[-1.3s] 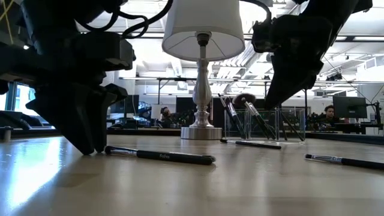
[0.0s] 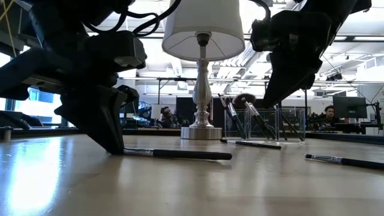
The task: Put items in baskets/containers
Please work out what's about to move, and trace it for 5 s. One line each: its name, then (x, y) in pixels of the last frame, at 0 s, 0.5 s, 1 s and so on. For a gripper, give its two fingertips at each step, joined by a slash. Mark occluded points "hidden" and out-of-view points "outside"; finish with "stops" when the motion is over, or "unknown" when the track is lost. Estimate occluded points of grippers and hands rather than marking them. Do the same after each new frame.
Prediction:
thick black makeup brush: (174, 154) (176, 154) (178, 153) (181, 153) (185, 152) (188, 151) (196, 130) (208, 97) (228, 51) hidden hidden
robot's left gripper: (113, 160)/(113, 160) (105, 177)/(105, 177) (103, 179)/(103, 179) (105, 179)/(105, 179) (110, 178)/(110, 178) (114, 177)/(114, 177) (117, 175)/(116, 175) (106, 105)/(94, 101) (125, 27)/(122, 17) outside outside
robot's right gripper: (264, 108)/(264, 108) (275, 106)/(275, 106) (316, 76)/(316, 76) (280, 158)/(280, 159) (252, 159)/(249, 156) (235, 163)/(234, 162) (237, 167)/(237, 167) (238, 152)/(238, 152) (265, 62)/(265, 62) outside outside

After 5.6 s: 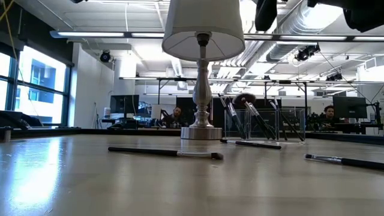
thick black makeup brush: hidden hidden hidden hidden hidden (233, 7) (266, 52) (266, 75) (258, 76) (257, 105) (258, 116)
robot's left gripper: outside outside outside outside outside outside (281, 45)/(282, 44) (272, 64)/(273, 64) (263, 73)/(264, 73) (260, 77)/(263, 76) (267, 68)/(270, 67)
robot's right gripper: outside outside outside outside outside (308, 4)/(303, 16) (323, 1)/(314, 13) (341, 3)/(329, 16) (341, 9)/(330, 21) (337, 10)/(327, 22) (334, 9)/(324, 20)

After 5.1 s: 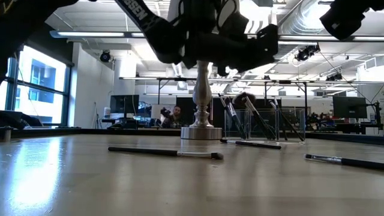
black brush with angled bristles: (166, 153) (166, 153) (166, 153) (166, 153) (166, 153) (166, 153) (166, 153) (166, 153) (166, 153) (124, 149) (83, 146)
slim black makeup brush: (363, 164) (363, 164) (363, 164) (363, 164) (363, 164) (363, 164) (362, 164) (342, 163) (310, 161) (248, 155) (198, 149)
robot's left gripper: (269, 61)/(273, 59) (290, 33)/(295, 31) (269, 86)/(269, 86) (163, 119)/(163, 119) (108, 113)/(108, 113) (97, 111)/(97, 111) (97, 110)/(97, 110) (106, 110)/(106, 110) (135, 100)/(135, 100) (151, 119)/(147, 120) (152, 130)/(146, 134)
robot's right gripper: (332, 7)/(322, 18) (322, 4)/(314, 15) (322, 45)/(320, 51) (299, 66)/(299, 66) (359, 98)/(359, 98) outside outside outside (315, 184)/(315, 184) (244, 169)/(244, 169) (217, 166)/(217, 166)

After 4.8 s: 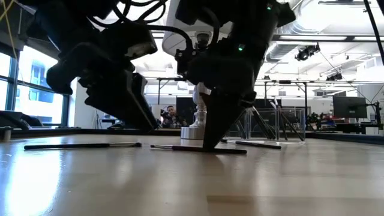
slim black makeup brush: (199, 149) (197, 149) (196, 150) (198, 150) (198, 149) (198, 149) (199, 149) (199, 149) (200, 149) (204, 149) (213, 142)
robot's left gripper: (157, 126)/(152, 129) (145, 148)/(139, 153) (148, 159)/(143, 162) (134, 172)/(134, 172) (136, 171)/(136, 171) (136, 171)/(136, 171) (137, 171)/(137, 171) (137, 171)/(137, 171) (138, 171)/(138, 171) (149, 164)/(149, 164) (169, 144)/(169, 144)
robot's right gripper: (214, 164)/(214, 164) (216, 167)/(216, 167) (213, 167)/(213, 167) (210, 142)/(211, 142) (217, 110)/(220, 111) (222, 111)/(227, 112) (221, 110)/(226, 111) (240, 116)/(243, 117) (268, 116)/(268, 116) (276, 108)/(276, 108) (282, 113)/(282, 113)

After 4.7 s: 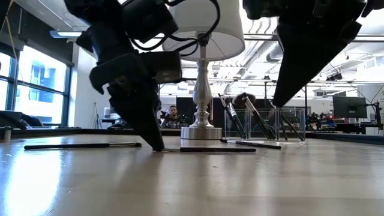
slim black makeup brush: (207, 149) (217, 137) (227, 125) (231, 122) (235, 119) (239, 117) (244, 121) (247, 122) (263, 121) (310, 106) (303, 85)
robot's left gripper: (157, 154)/(157, 154) (175, 138)/(175, 138) (190, 122)/(190, 122) (195, 117)/(195, 117) (199, 113)/(199, 113) (205, 107)/(206, 107) (206, 108)/(206, 108) (209, 108)/(214, 101) (179, 95)/(183, 89) (155, 87)/(156, 81) (156, 86)/(157, 80)
robot's right gripper: (277, 105)/(277, 105) (294, 101)/(294, 101) (283, 95)/(280, 96) (241, 112)/(233, 104) (230, 128)/(223, 119) (238, 129)/(234, 123) (241, 131)/(241, 130) (244, 133)/(244, 132) (257, 138)/(257, 138) (306, 120)/(306, 120) (289, 88)/(289, 89)

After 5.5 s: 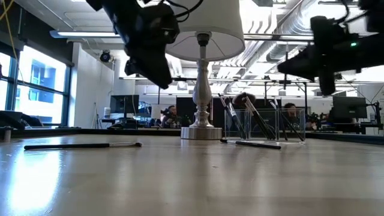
slim black makeup brush: (286, 66) (283, 89) (284, 118) stops
robot's left gripper: (166, 88)/(170, 83) (173, 89)/(177, 84) (175, 87)/(180, 82) (176, 87)/(181, 82) (176, 87)/(181, 82) (163, 93)/(167, 89) (117, 101)/(118, 100) (102, 101)/(100, 101) (43, 130)/(36, 131) (35, 131)/(28, 132) (46, 130)/(42, 131)
robot's right gripper: (278, 68)/(278, 69) (275, 92)/(276, 93) (274, 93)/(277, 95) (269, 71)/(272, 74) (253, 37)/(254, 40) (276, 90)/(276, 90) (249, 99)/(249, 99) (226, 84)/(226, 84) (188, 93)/(188, 93) (172, 112)/(172, 113) (178, 123)/(183, 123)

